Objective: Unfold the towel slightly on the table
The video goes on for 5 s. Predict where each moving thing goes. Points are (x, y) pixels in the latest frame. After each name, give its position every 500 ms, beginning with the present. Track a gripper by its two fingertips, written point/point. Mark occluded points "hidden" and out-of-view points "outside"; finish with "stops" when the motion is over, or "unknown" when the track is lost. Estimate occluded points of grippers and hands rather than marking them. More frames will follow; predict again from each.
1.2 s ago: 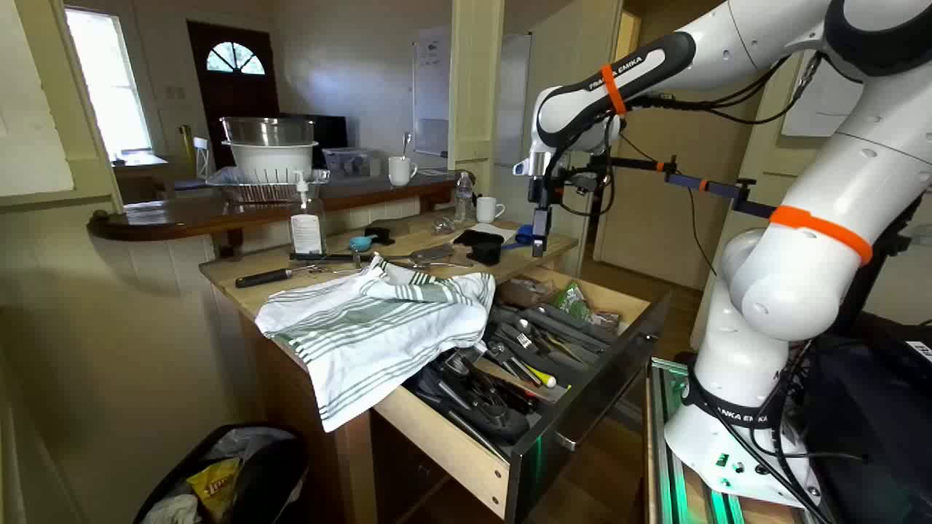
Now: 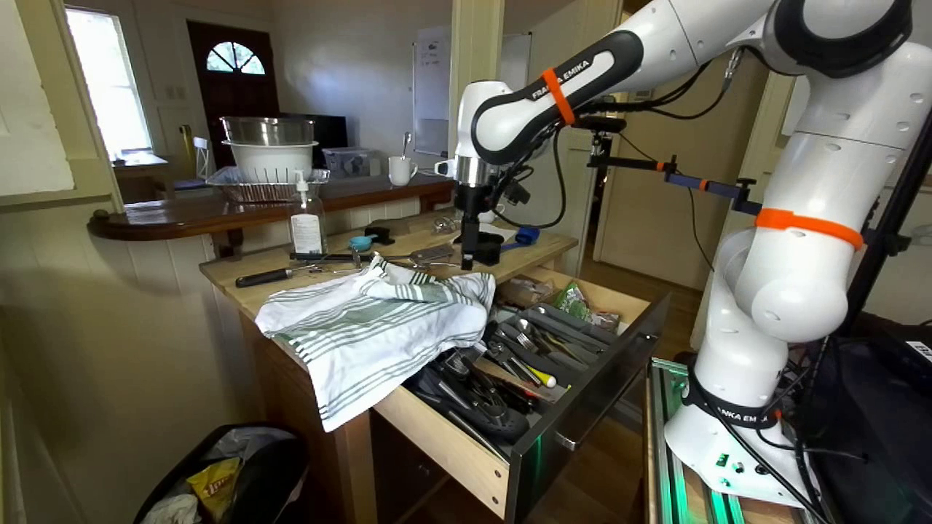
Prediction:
gripper: (467, 255)/(469, 270) (406, 241)/(400, 257) (398, 245)/(390, 261) (404, 245)/(396, 265) (399, 260)/(386, 280) (396, 272)/(381, 289) (393, 284)/(380, 296) (399, 282)/(378, 298) (401, 295)/(387, 307) (387, 289)/(385, 291) (412, 258)/(411, 259)

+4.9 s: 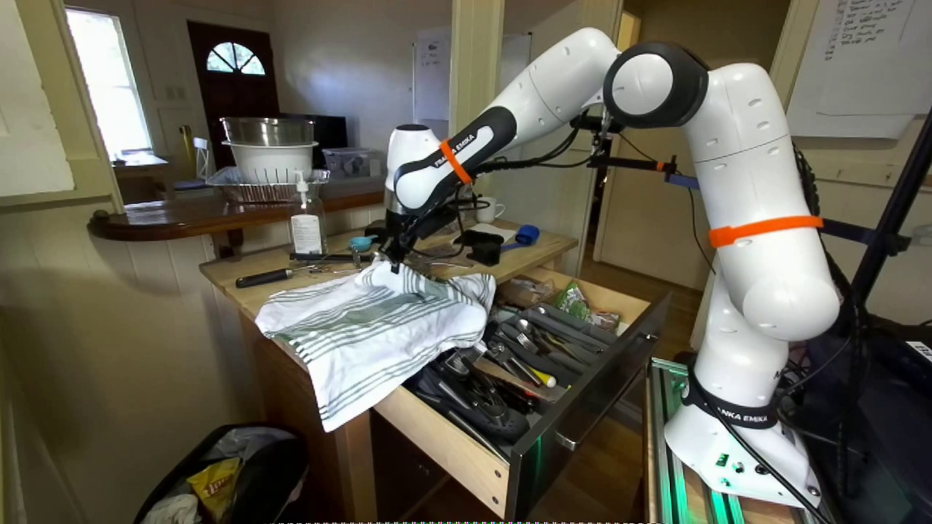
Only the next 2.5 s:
gripper: (398, 270)/(397, 271) (422, 249)/(421, 250) (456, 230)/(453, 232) (455, 240)/(439, 250) (446, 224)/(420, 234) (442, 217)/(416, 221)

